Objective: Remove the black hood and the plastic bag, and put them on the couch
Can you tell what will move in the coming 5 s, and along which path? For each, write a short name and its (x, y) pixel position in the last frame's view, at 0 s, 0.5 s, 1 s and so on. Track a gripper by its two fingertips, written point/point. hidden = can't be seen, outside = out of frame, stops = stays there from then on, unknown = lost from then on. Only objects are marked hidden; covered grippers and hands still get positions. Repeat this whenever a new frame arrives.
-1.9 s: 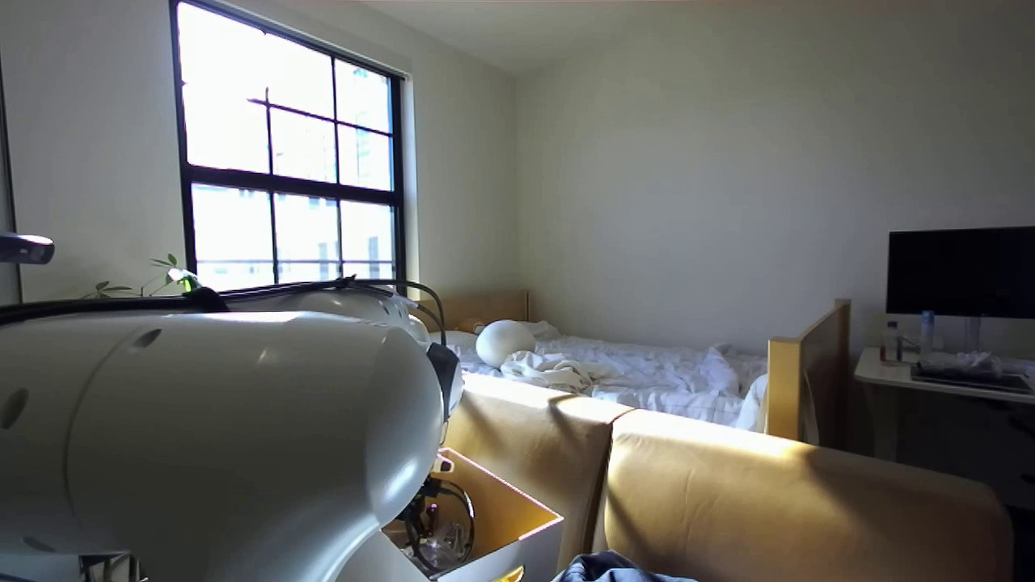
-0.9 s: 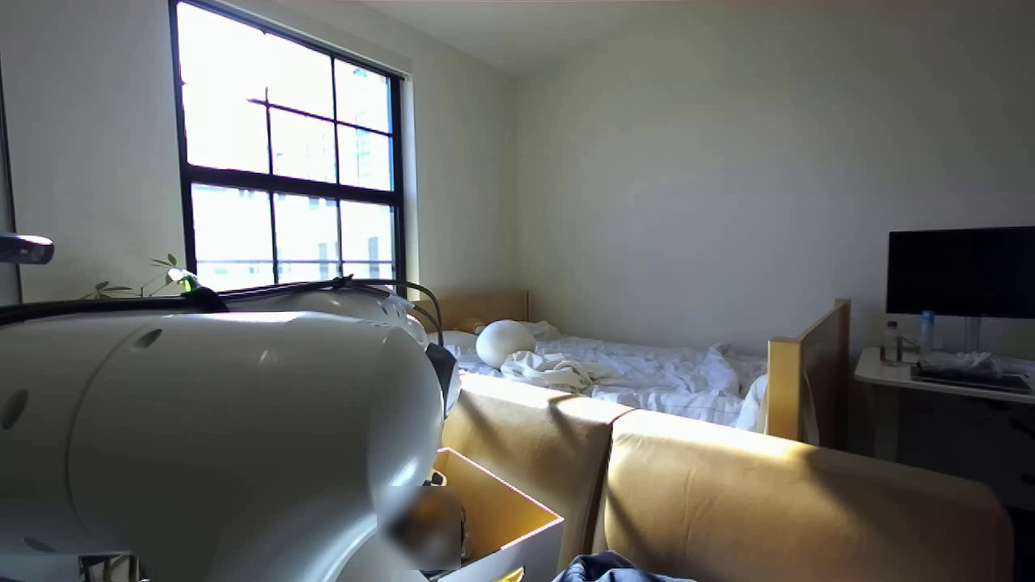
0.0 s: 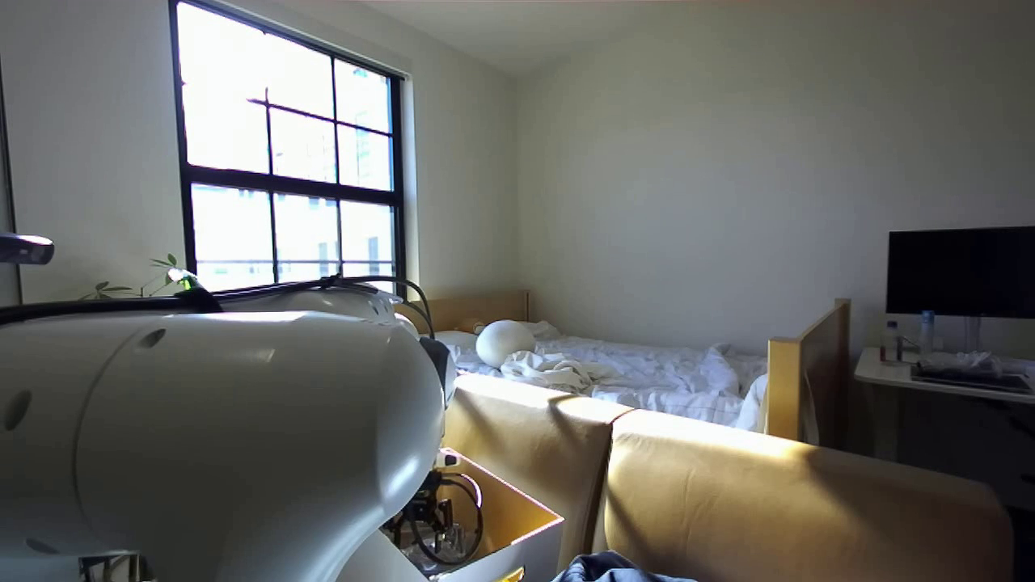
gripper: (437, 551)/(400, 550) (451, 525)/(418, 524) (456, 524)/(427, 521) (450, 533)/(423, 528) (451, 534)/(424, 529) (460, 538)/(437, 534) (453, 545)/(436, 543) (443, 548)/(437, 547) (440, 545)/(439, 545) (445, 523)/(444, 523) (462, 507)/(454, 504)

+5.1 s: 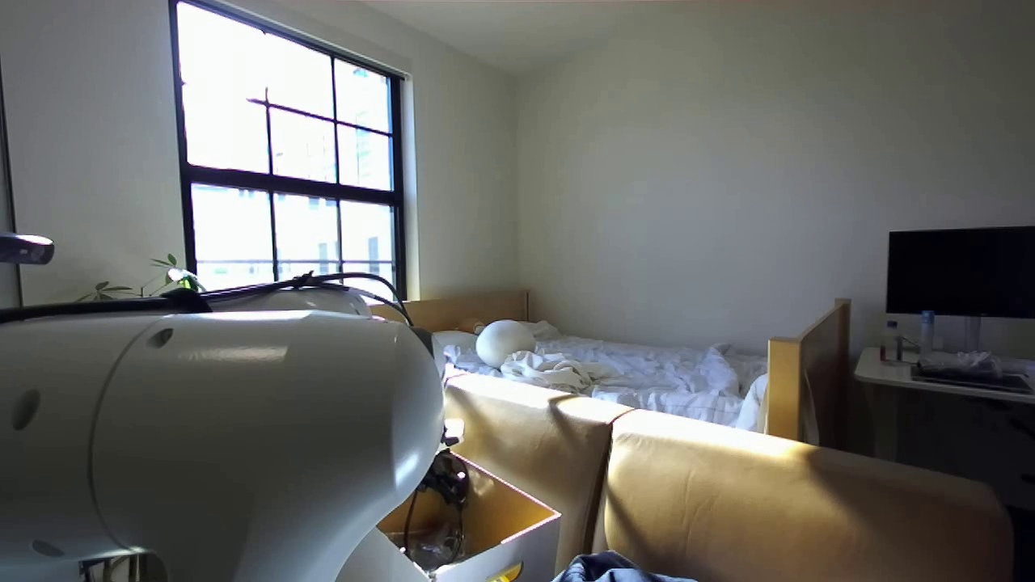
gripper: (464, 507)/(452, 502) (470, 504)/(447, 495) (441, 535)/(416, 525) (437, 548)/(410, 541) (448, 537)/(422, 530) (456, 540)/(434, 534) (453, 547)/(434, 544) (443, 552)/(432, 550) (437, 553)/(436, 553) (450, 546)/(449, 546) (442, 539)/(436, 536)

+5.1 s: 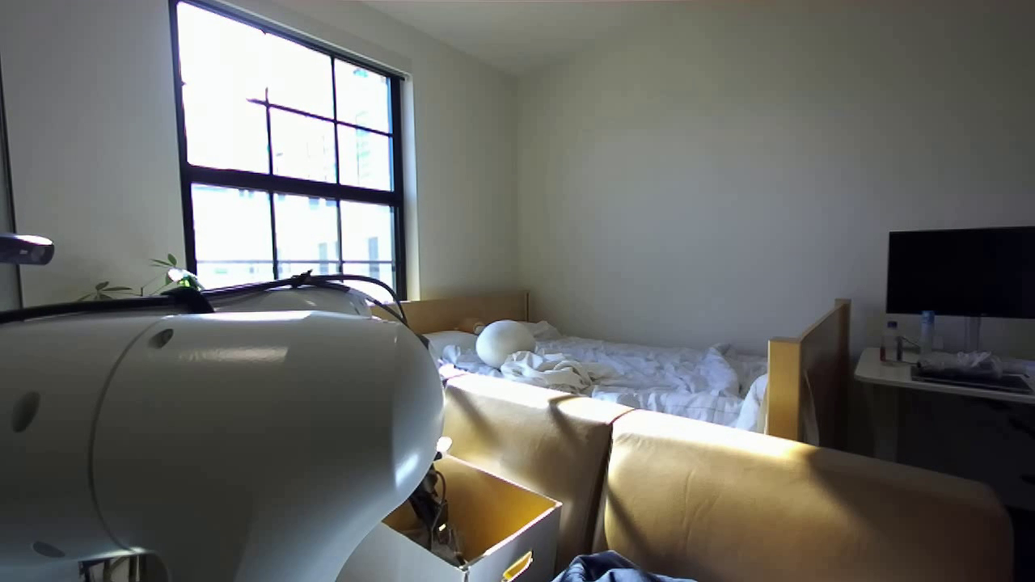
clear plastic zip bag: (433, 556) (433, 556) (427, 551) (426, 551) (425, 551) (425, 549) (424, 542) (429, 510) (433, 479) (443, 462) (450, 435)
gripper: (444, 538)/(436, 535) (449, 543)/(435, 536) (421, 562)/(406, 550) (419, 562)/(409, 555) (421, 556)/(420, 555) (424, 540)/(424, 540) (434, 518)/(434, 518) (441, 487)/(441, 487) (443, 436)/(443, 435) (448, 420)/(448, 419) (458, 383)/(458, 383)

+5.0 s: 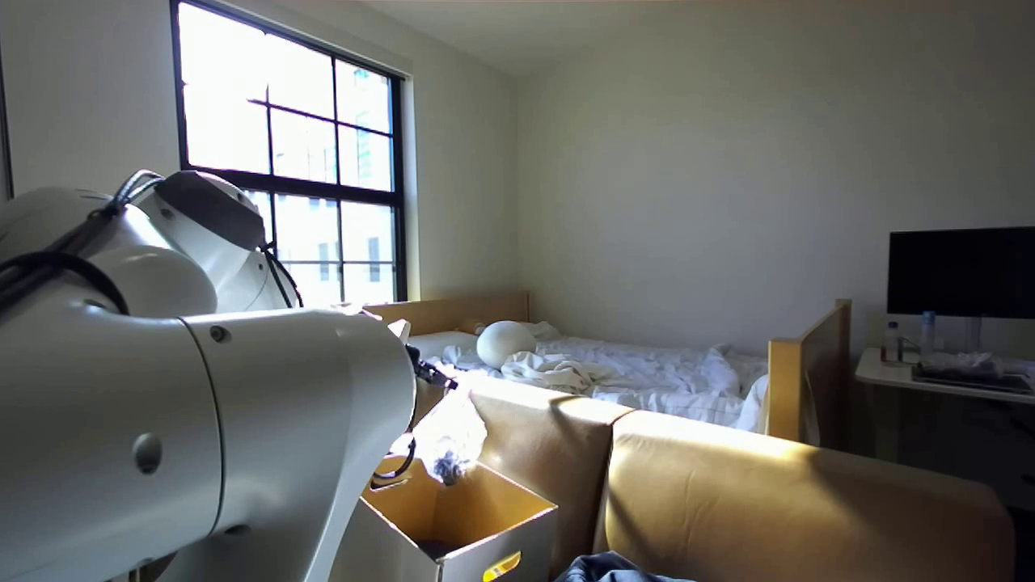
clear plastic zip bag: (450, 435) (553, 380) (589, 400) (621, 425) (653, 459) (688, 521) (718, 574) hidden hidden hidden hidden
gripper: (458, 383)/(458, 383) (560, 329)/(560, 329) (617, 294)/(617, 294) (626, 313)/(627, 313) (658, 368)/(658, 368) (702, 459)/(702, 459) (722, 505)/(722, 505) (695, 476)/(693, 474) (667, 438)/(654, 422) (605, 423)/(581, 395) (613, 409)/(589, 394)

